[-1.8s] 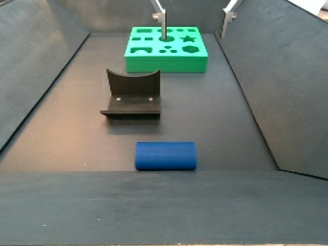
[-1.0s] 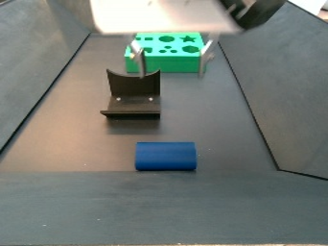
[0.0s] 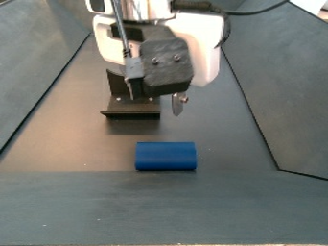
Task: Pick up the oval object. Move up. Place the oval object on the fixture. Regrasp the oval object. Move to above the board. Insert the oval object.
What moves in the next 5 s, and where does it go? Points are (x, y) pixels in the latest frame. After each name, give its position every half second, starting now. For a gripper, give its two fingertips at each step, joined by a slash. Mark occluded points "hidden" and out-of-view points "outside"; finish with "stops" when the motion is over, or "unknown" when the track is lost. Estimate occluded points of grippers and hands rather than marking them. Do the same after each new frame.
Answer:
blue oval peg: (166, 156) (166, 156) (166, 156) (165, 153) (165, 152) (165, 151) (164, 149) (165, 142) (168, 138) (169, 131) (169, 111)
gripper: (138, 98)/(175, 111) (135, 94)/(165, 112) (140, 109)/(170, 130) (143, 134)/(165, 162) (147, 136)/(162, 166) (156, 135)/(163, 166) (155, 133)/(160, 164) (158, 139)/(161, 153) (161, 141)/(164, 155) (161, 128)/(164, 142) (160, 111)/(163, 125)

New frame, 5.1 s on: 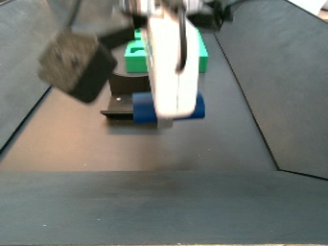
blue oval peg: (169, 107) (159, 70) (149, 32) (138, 21) (131, 14) (129, 16) (130, 21) (131, 36) (132, 58) (132, 81) (132, 86)
gripper: (160, 106)/(163, 120) (160, 75)/(164, 88) (138, 38)/(146, 48) (124, 20)/(137, 27) (120, 20)/(140, 26) (118, 30)/(139, 34) (119, 31)/(140, 33) (121, 36)/(141, 36) (124, 69)/(143, 68) (124, 94)/(141, 93) (117, 95)/(147, 94)

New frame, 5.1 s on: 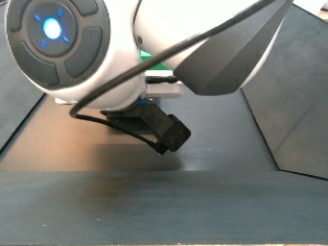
gripper: (114, 94)/(150, 94) (108, 72)/(148, 71) (104, 46)/(147, 45) (106, 9)/(149, 7) (107, 9)/(149, 6) (107, 11)/(150, 6) (107, 10)/(151, 7) (107, 8)/(153, 6) (106, 7)/(153, 4) (111, 28)/(155, 24) (115, 56)/(155, 53)

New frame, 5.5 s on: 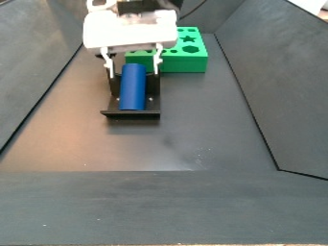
blue oval peg: (133, 87) (128, 69) (124, 51) (118, 22) hidden hidden hidden hidden hidden hidden hidden
gripper: (117, 78)/(154, 75) (125, 80)/(142, 78) (118, 52)/(136, 52) (109, 14)/(130, 15) outside outside outside outside outside outside outside

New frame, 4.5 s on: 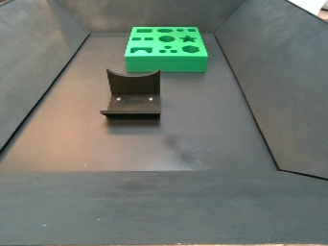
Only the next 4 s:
blue oval peg: hidden hidden hidden (165, 0) (164, 8) (165, 14) (166, 14) (169, 25) (169, 30)
gripper: outside outside outside outside (158, 1)/(169, 1) (158, 8)/(169, 9) (159, 10)/(171, 10) (163, 20)/(174, 20) (163, 25)/(174, 25)

